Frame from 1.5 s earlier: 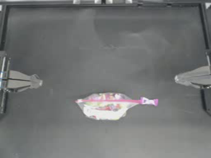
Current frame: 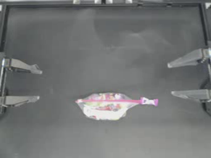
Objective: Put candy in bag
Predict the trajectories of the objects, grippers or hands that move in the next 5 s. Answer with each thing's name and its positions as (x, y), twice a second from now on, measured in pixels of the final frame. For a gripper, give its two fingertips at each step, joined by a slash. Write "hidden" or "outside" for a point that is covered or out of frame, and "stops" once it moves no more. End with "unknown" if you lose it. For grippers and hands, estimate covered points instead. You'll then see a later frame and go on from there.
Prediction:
left gripper: (42, 72)/(39, 97) (41, 73)/(38, 98) (40, 74)/(37, 98) (41, 75)/(38, 99) (41, 75)/(38, 99) stops
right gripper: (168, 66)/(171, 93) (142, 71)/(144, 97) (125, 71)/(127, 98) (109, 75)/(111, 101) (96, 79)/(98, 105) (83, 82)/(86, 108) (77, 84)/(81, 109) (77, 85)/(81, 110) (77, 89)/(80, 107) (76, 95)/(78, 104) (77, 98)/(77, 102)

